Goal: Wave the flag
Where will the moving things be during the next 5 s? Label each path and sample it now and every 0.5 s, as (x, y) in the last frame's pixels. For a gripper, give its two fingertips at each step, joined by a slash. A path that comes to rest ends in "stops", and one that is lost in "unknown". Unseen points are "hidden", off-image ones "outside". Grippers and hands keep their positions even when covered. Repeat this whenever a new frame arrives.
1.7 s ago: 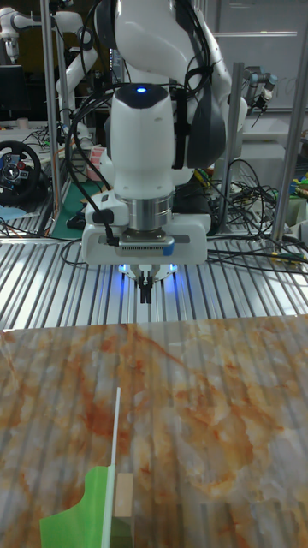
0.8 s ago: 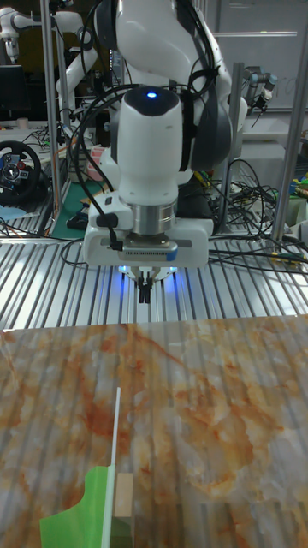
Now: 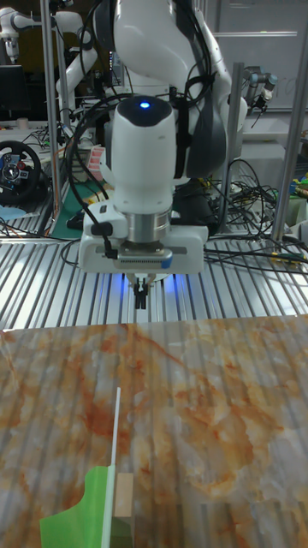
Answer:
robot gripper: (138, 308)/(143, 308) (138, 322)/(144, 322) (139, 336)/(145, 336) (139, 346)/(145, 346) (136, 353)/(142, 353) (134, 359)/(140, 359) (133, 362)/(139, 362) (133, 364)/(139, 364) (132, 365)/(138, 365) (131, 365)/(137, 365) (126, 377)/(131, 378)

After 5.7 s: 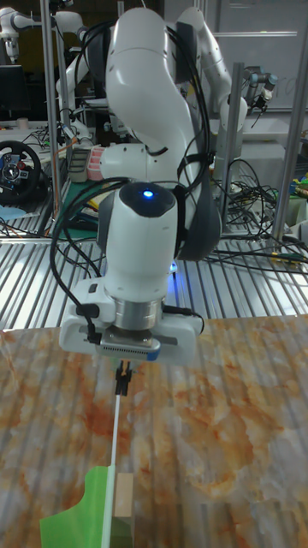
robot gripper: (118, 394)/(124, 395) (115, 403)/(120, 404) (110, 413)/(116, 414) (108, 420)/(114, 420) (108, 422)/(114, 422) (108, 422)/(114, 422) (106, 422)/(117, 422) (97, 421)/(126, 423) (87, 420)/(136, 424) (84, 422)/(141, 425) (86, 426)/(143, 428)

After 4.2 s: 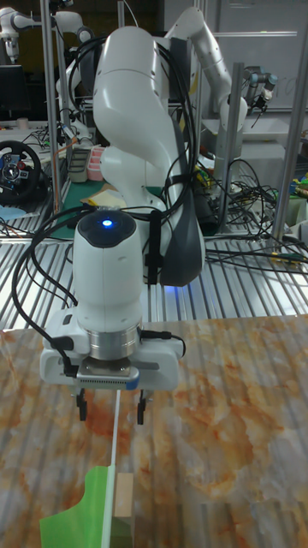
robot gripper: (83, 420)/(140, 424) (85, 423)/(142, 427) (87, 427)/(144, 429) (89, 429)/(145, 430) (90, 430)/(145, 430) (92, 430)/(143, 430) (94, 430)/(141, 430) (101, 430)/(134, 430) (107, 430)/(127, 430) (112, 430)/(121, 430) (111, 430)/(120, 430)

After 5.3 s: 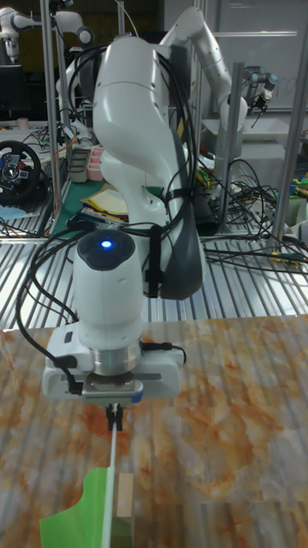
green flag with white pole: (90, 515) (83, 509) (76, 504) (68, 495) (56, 477) (44, 459) (56, 443) (104, 431) (123, 432) (135, 437) (147, 442)
robot gripper: (110, 430)/(119, 431) (101, 415)/(110, 416) (92, 401)/(101, 402) (83, 386)/(93, 387) (76, 369)/(86, 370) (69, 353)/(80, 354) (81, 341)/(91, 342) (120, 335)/(129, 336) (133, 333)/(143, 335) (139, 333)/(149, 334) (146, 332)/(156, 334)

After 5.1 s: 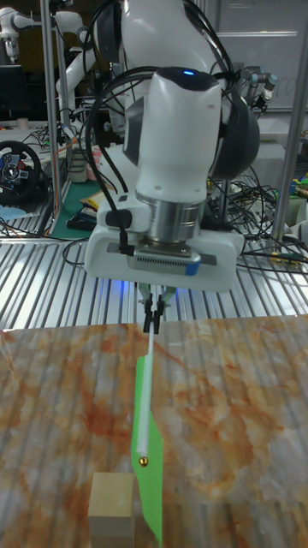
green flag with white pole: (147, 442) (138, 442) (129, 442) (110, 449) (77, 455) (49, 414) (20, 373) (3, 376) (7, 431) (37, 430) (62, 429)
robot gripper: (146, 332)/(156, 334) (139, 335)/(149, 336) (131, 337)/(141, 339) (112, 341)/(122, 343) (77, 344)/(86, 346) (48, 346)/(58, 348) (20, 348)/(30, 350) (10, 349)/(21, 350) (31, 346)/(41, 348) (65, 340)/(74, 342) (91, 335)/(100, 337)

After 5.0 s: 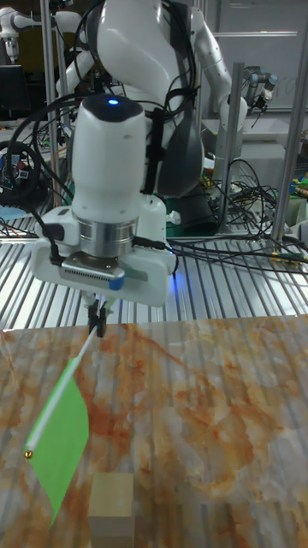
green flag with white pole: (62, 429) (73, 429) (102, 416) (123, 410) (137, 418) (151, 427) (134, 426) (132, 423) (151, 417) (167, 412) (193, 408)
robot gripper: (91, 335)/(100, 337) (99, 334)/(108, 336) (130, 329)/(138, 331) (147, 327)/(156, 328) (145, 329)/(154, 330) (143, 331)/(152, 332) (130, 334)/(139, 335) (131, 334)/(140, 335) (154, 330)/(163, 331) (172, 326)/(180, 328) (189, 327)/(198, 328)

